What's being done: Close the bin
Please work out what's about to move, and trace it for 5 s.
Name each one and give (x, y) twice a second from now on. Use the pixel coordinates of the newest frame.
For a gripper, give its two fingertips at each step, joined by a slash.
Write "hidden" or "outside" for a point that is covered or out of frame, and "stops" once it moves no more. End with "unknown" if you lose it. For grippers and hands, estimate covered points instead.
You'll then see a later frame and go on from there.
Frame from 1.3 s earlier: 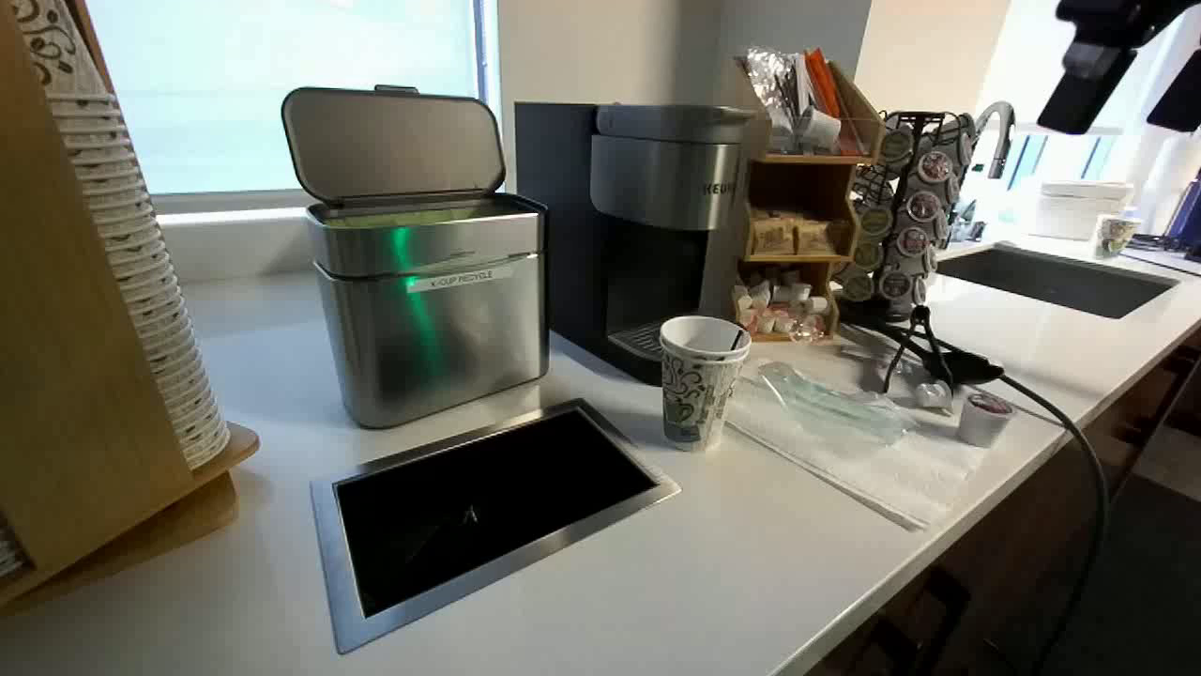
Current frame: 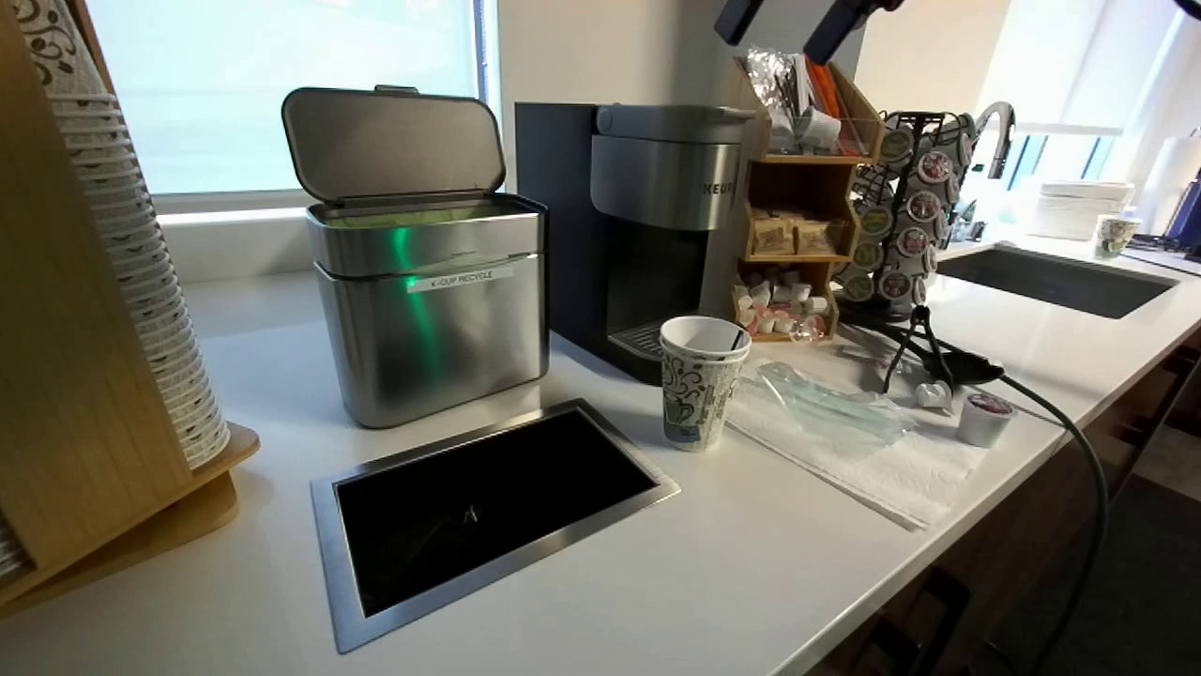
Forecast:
gripper: (808, 55)/(727, 37) (764, 39)/(684, 19) (635, 14)/outside outside outside outside outside outside (447, 1)/outside (462, 48)/(380, 34) (459, 68)/(377, 54)

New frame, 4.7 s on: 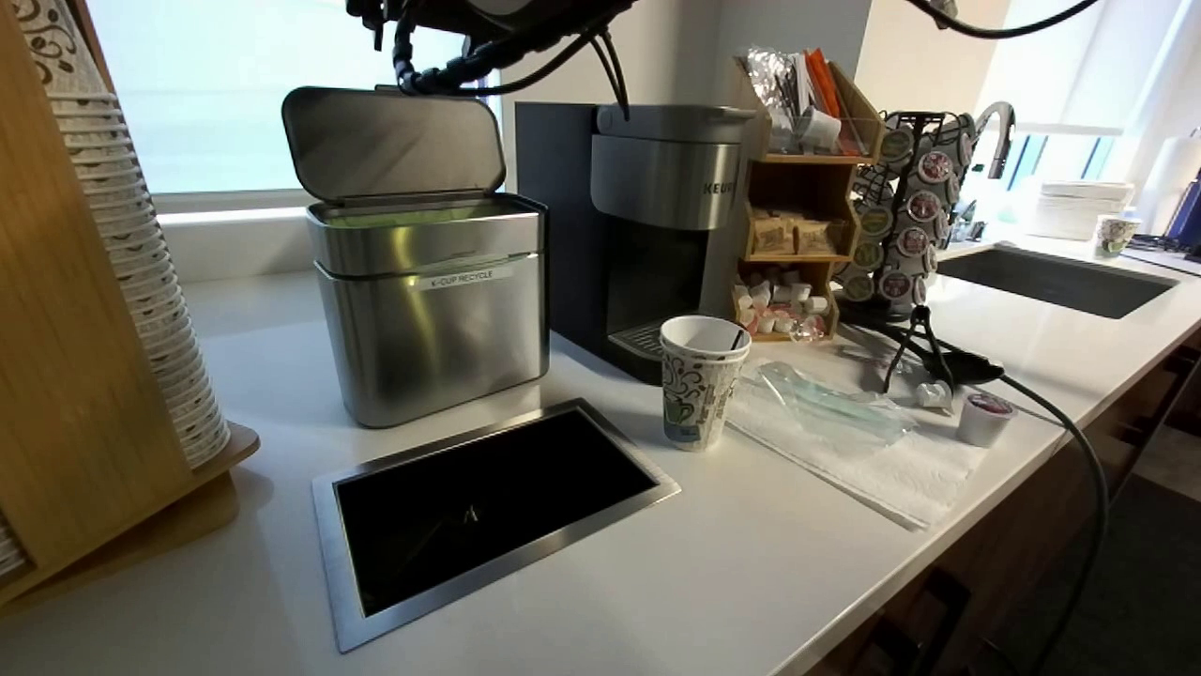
steel bin lid: (394, 145) (394, 145) (394, 145) (394, 145) (394, 145) (394, 145) (394, 145) (396, 144) (411, 175) (424, 207) (424, 207)
gripper: (462, 54)/(380, 41) (461, 79)/(380, 66) (486, 99)/(407, 93) (461, 56)/(381, 50) (456, 59)/(380, 59) (445, 53)/(367, 51) (455, 82)/(382, 78) (455, 95)/(383, 81) (480, 123)/(401, 112) (474, 116)/(386, 99) outside

